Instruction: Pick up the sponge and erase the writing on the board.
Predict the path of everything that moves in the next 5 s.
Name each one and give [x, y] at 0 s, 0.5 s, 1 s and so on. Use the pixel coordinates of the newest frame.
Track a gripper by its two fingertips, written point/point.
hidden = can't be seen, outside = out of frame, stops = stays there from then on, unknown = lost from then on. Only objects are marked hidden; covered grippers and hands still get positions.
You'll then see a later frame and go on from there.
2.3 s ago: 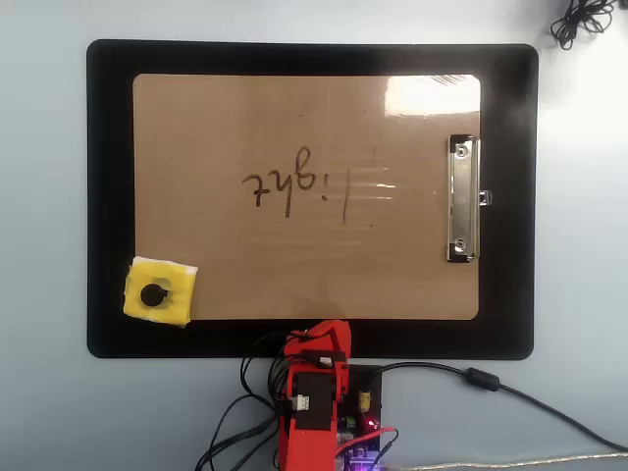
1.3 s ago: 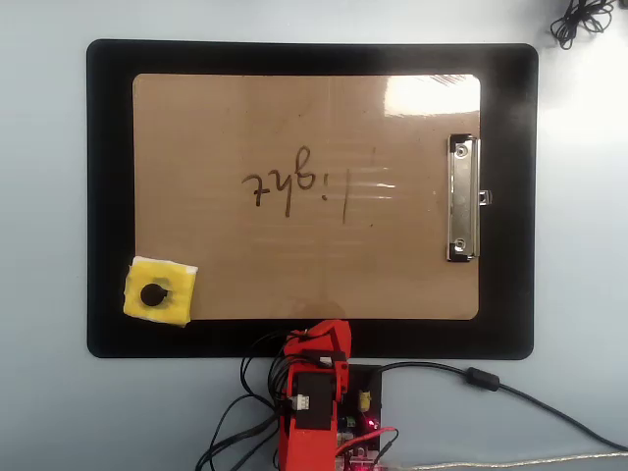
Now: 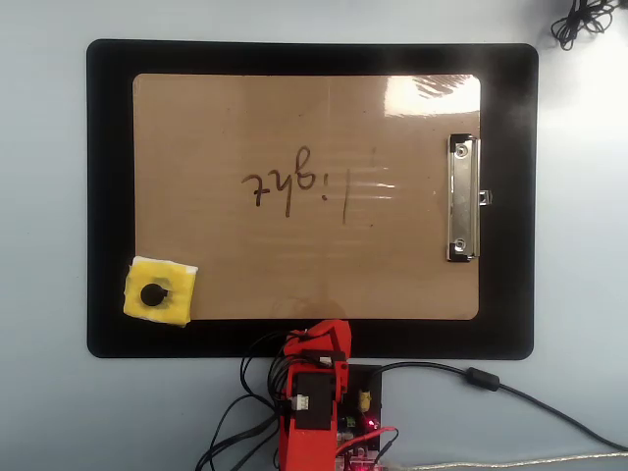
yellow sponge with black knob: [160, 291] [160, 291] [160, 291] [160, 291] [159, 291] [159, 292] [160, 293] [175, 273] [246, 237] [322, 229] [333, 236]
red robot gripper: [304, 334]/[314, 331] [184, 287]/[225, 262] [141, 286]/[177, 257] [123, 294]/[156, 262] [127, 302]/[155, 268] [134, 304]/[157, 271] [139, 305]/[157, 275] [157, 282]/[176, 258] [227, 239]/[252, 226] [303, 221]/[330, 217] [316, 220]/[341, 217]

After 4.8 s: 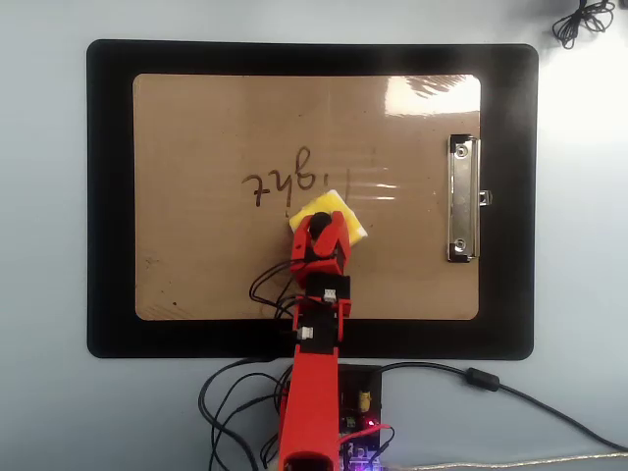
yellow sponge with black knob: [328, 230] [341, 246] [348, 201] [361, 186] [325, 204] [322, 244] [320, 220] [312, 172] [291, 184] [296, 199] [302, 192]
red robot gripper: [309, 216]/[336, 212] [327, 226]/[348, 224] [341, 177]/[358, 176] [353, 158]/[372, 157] [314, 178]/[333, 176] [312, 219]/[329, 218] [310, 196]/[328, 194] [302, 147]/[320, 145] [277, 156]/[296, 154] [280, 172]/[299, 169] [288, 165]/[307, 163]

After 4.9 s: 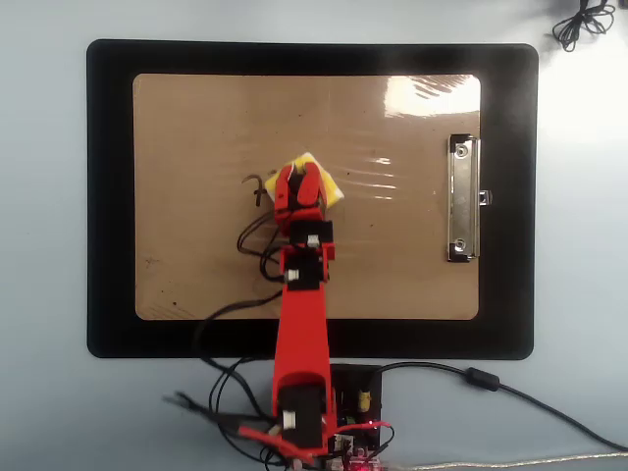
yellow sponge with black knob: [304, 192] [294, 193] [283, 193] [286, 240] [266, 216] [257, 214] [211, 251] [168, 284] [156, 285] stops
red robot gripper: [290, 165]/[309, 163] [278, 166]/[297, 163] [266, 167]/[285, 163] [270, 217]/[289, 213] [247, 192]/[266, 186] [237, 190]/[256, 183] [186, 232]/[204, 221] [140, 269]/[157, 255] [127, 271]/[143, 256] [116, 270]/[143, 246] [180, 267]/[218, 244]

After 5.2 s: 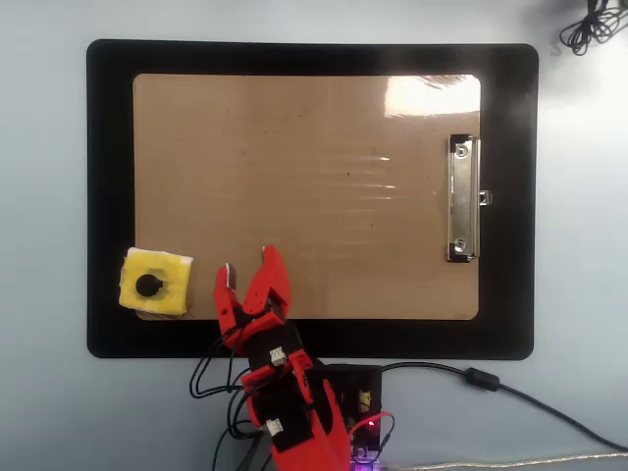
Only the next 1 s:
red robot gripper: [227, 264]/[266, 246] [267, 298]/[290, 288] [299, 325]/[309, 322]

